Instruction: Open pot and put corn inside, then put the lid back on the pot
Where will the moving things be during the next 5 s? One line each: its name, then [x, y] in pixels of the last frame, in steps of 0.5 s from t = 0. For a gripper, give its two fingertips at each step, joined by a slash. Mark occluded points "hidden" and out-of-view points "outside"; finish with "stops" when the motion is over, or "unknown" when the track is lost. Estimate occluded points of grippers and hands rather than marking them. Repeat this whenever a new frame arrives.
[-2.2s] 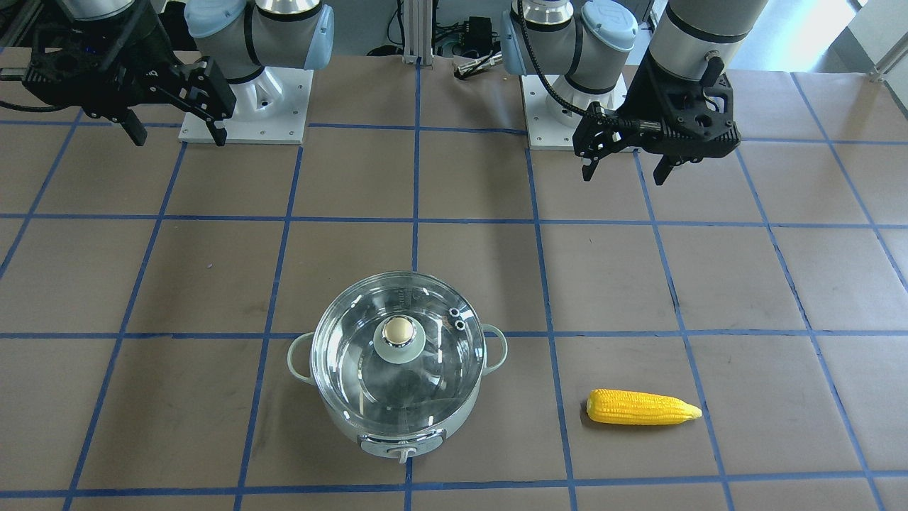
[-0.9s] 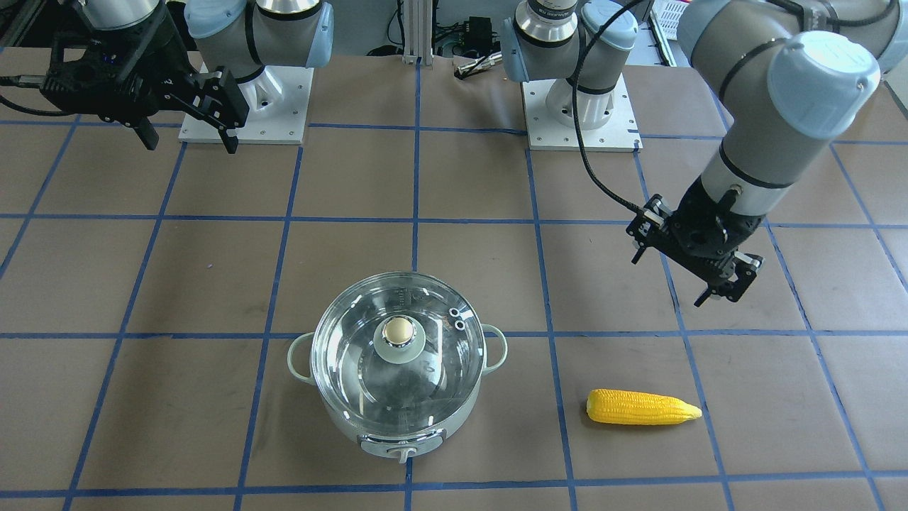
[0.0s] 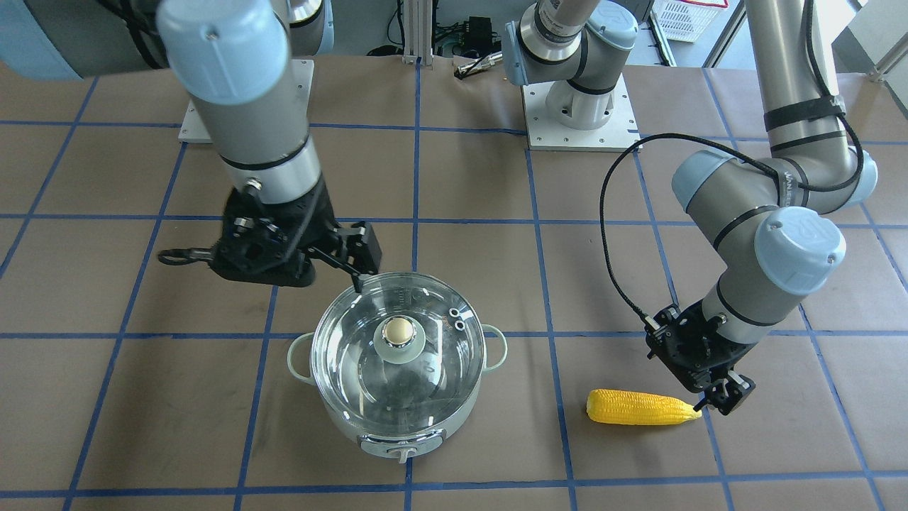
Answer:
glass pot lid: [397, 353] [397, 353] [397, 353] [397, 353] [397, 353] [397, 353] [391, 345] [371, 320] [289, 262] [204, 210] [199, 202]
yellow corn cob: [643, 407] [643, 407] [643, 407] [643, 407] [649, 404] [656, 401] [654, 394] [636, 379] [563, 359] [470, 337] [437, 341]
robot's left gripper: [697, 404]/[654, 357] [685, 427]/[647, 379] [679, 435]/[647, 385] [664, 436]/[635, 387] [654, 426]/[639, 400] [672, 422]/[656, 397] [678, 406]/[664, 385] [656, 394]/[642, 373] [592, 382]/[582, 361] [478, 356]/[473, 335] [441, 357]/[437, 336]
robot's right gripper: [352, 285]/[282, 277] [421, 328]/[359, 318] [421, 339]/[361, 331] [419, 344]/[360, 338] [428, 343]/[370, 337] [425, 342]/[375, 338] [416, 344]/[382, 341] [395, 308]/[358, 306] [302, 238]/[261, 236] [219, 189]/[175, 189] [213, 179]/[170, 179]

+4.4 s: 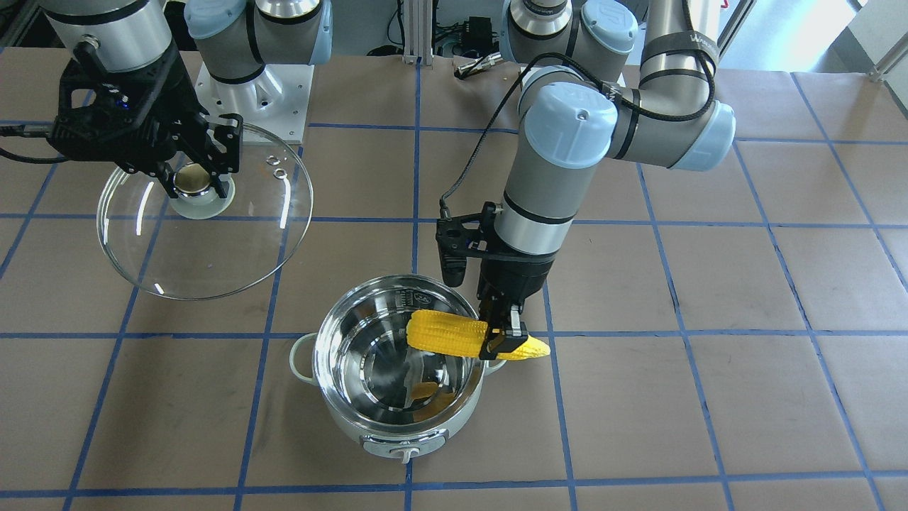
glass pot lid: [204, 212] [200, 204] [196, 196] [196, 196] [198, 198] [204, 206] [249, 237] [319, 285] [389, 332] [397, 341] [397, 345]
yellow corn cob: [475, 336] [442, 341] [410, 345] [402, 356] [397, 364] stops
robot's left gripper: [488, 358]/[483, 338] [447, 355]/[443, 335] [420, 364]/[417, 344] [421, 375]/[414, 342] [428, 371]/[409, 320] [473, 309]/[438, 259] [554, 289]/[495, 249] [643, 280]/[576, 260] [667, 269]/[599, 262] [665, 267]/[598, 261] [665, 250]/[599, 249]
robot's right gripper: [224, 194]/[181, 193] [213, 179]/[170, 179] [213, 178]/[170, 178] [213, 177]/[170, 178] [213, 177]/[170, 178] [214, 180]/[171, 180] [262, 217]/[220, 219] [373, 285]/[335, 287] [414, 318]/[378, 319] [417, 330]/[382, 332] [416, 331]/[381, 333]

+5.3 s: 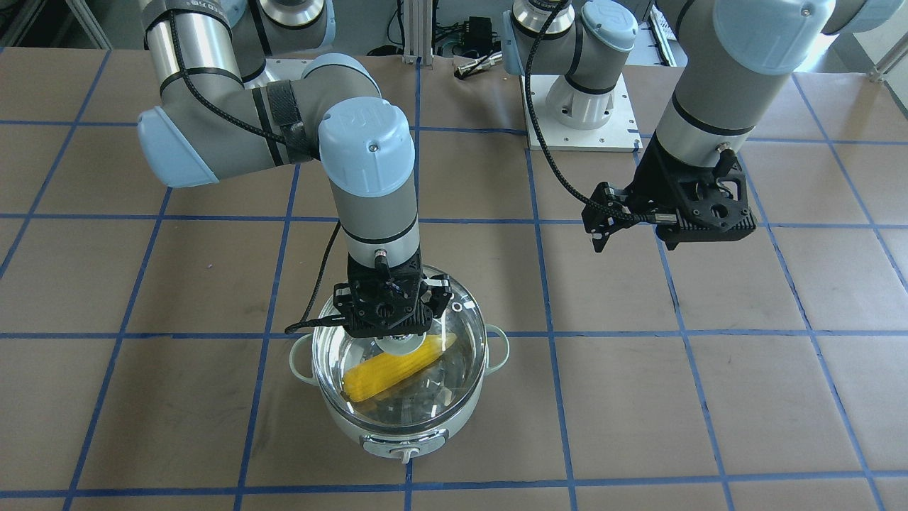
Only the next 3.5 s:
robot's left gripper: [664, 246]/[598, 248] [659, 247]/[595, 249] [659, 248]/[595, 250] [658, 248]/[594, 250] [657, 248]/[592, 250] [658, 248]/[593, 250] [660, 240]/[595, 243] [664, 204]/[597, 207]
robot's right gripper: [416, 331]/[382, 334] [416, 335]/[382, 337] [417, 340]/[383, 343] [417, 340]/[382, 343] [418, 338]/[368, 342] [371, 297]/[301, 301] [270, 191]/[194, 187] [248, 162]/[171, 154]

